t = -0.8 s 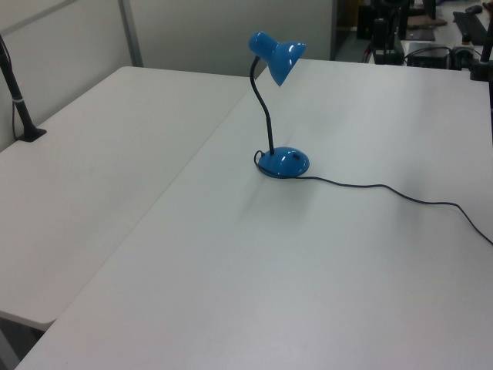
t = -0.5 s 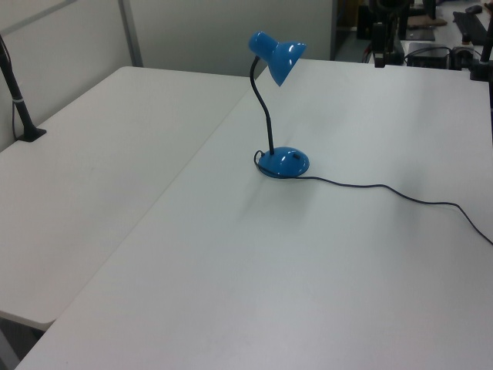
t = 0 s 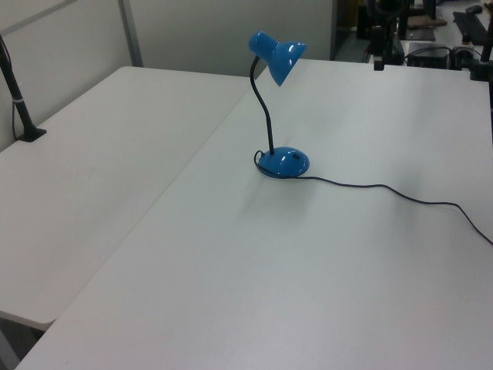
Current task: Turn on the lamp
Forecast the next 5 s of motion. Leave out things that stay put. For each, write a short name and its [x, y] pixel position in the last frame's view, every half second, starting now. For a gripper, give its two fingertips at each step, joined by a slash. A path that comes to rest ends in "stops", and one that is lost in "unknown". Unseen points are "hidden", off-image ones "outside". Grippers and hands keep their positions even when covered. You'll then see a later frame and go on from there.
gripper: [388, 55]/[379, 70] [386, 58]/[378, 73] [372, 76]/[369, 82] [330, 116]/[330, 116] [298, 136]/[298, 136] [298, 129]/[298, 129] [333, 107]/[333, 107] [325, 127]/[325, 127] [304, 141]/[304, 141] [294, 147]/[294, 147] [293, 155]/[293, 156]

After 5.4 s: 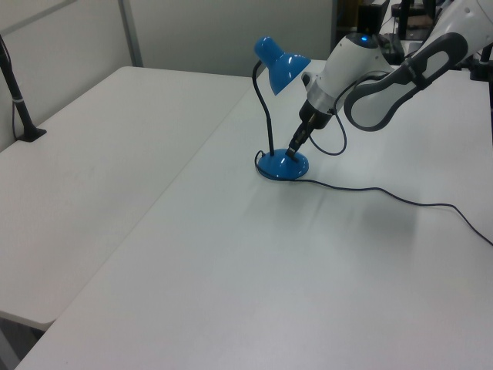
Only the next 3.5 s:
gripper: [289, 155]/[289, 155] [289, 157]/[289, 157] [290, 157]/[290, 157] [290, 157]/[290, 157] [288, 157]/[288, 157] [287, 155]/[287, 156] [310, 143]/[310, 143] [362, 104]/[361, 106]

